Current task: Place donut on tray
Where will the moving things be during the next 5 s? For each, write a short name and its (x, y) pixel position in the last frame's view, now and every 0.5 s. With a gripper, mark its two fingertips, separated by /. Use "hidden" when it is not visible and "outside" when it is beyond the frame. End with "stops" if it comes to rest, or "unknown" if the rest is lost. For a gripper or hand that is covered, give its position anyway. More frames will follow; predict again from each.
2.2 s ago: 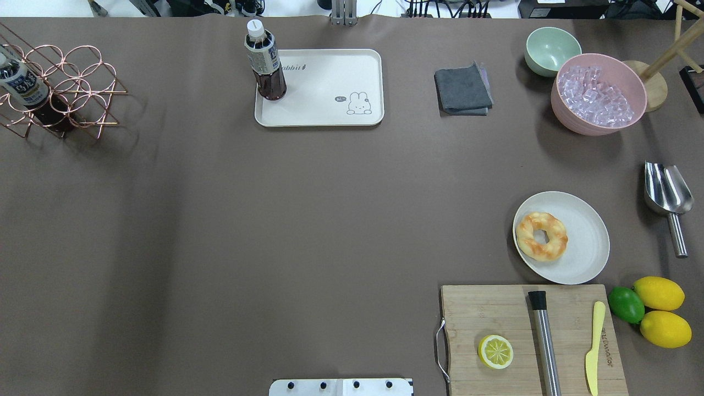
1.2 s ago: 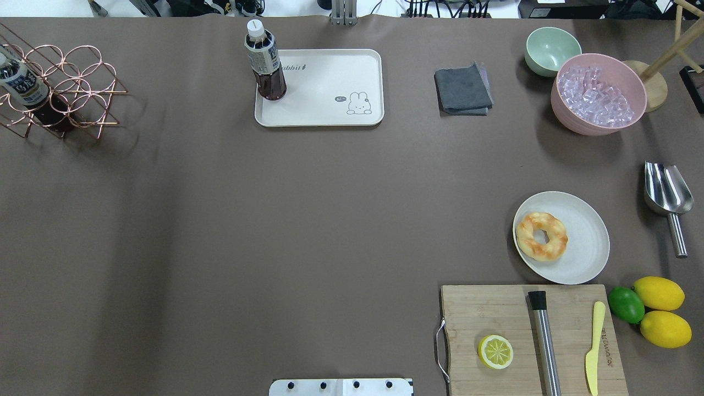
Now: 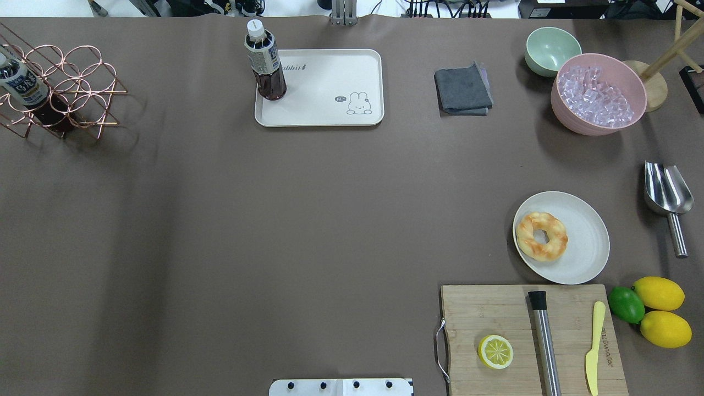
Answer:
white round plate: (561, 238) (561, 238) (561, 238) (561, 238) (561, 238) (561, 238) (561, 238) (561, 238) (561, 238) (554, 232) (535, 218)
golden donut: (541, 236) (541, 236) (541, 236) (541, 236) (541, 236) (541, 236) (541, 236) (541, 236) (541, 236) (535, 230) (518, 214)
black robot gripper: outside outside outside outside outside (660, 181)/(703, 190) (627, 200)/(666, 208) (599, 217)/(634, 224) (589, 224)/(620, 230) (580, 226)/(602, 231) (575, 220)/(578, 222)

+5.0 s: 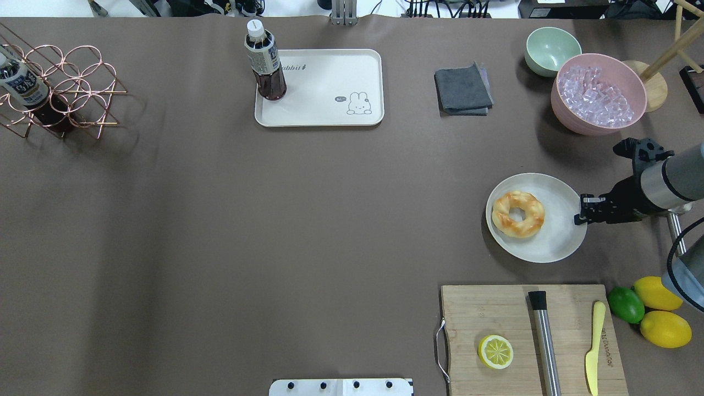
white round plate: (536, 218) (486, 176) (401, 114) (347, 92) (336, 87) stops
golden donut: (518, 215) (469, 172) (389, 108) (339, 87) (329, 81) (327, 76) stops
black robot gripper: (575, 220)/(579, 222) (525, 184)/(528, 186) (438, 129)/(441, 131) (382, 110)/(385, 112) (365, 106)/(369, 109) (360, 98)/(365, 104) (354, 88)/(373, 106) (370, 86)/(404, 114) (480, 120)/(517, 141) (590, 155)/(631, 167) outside

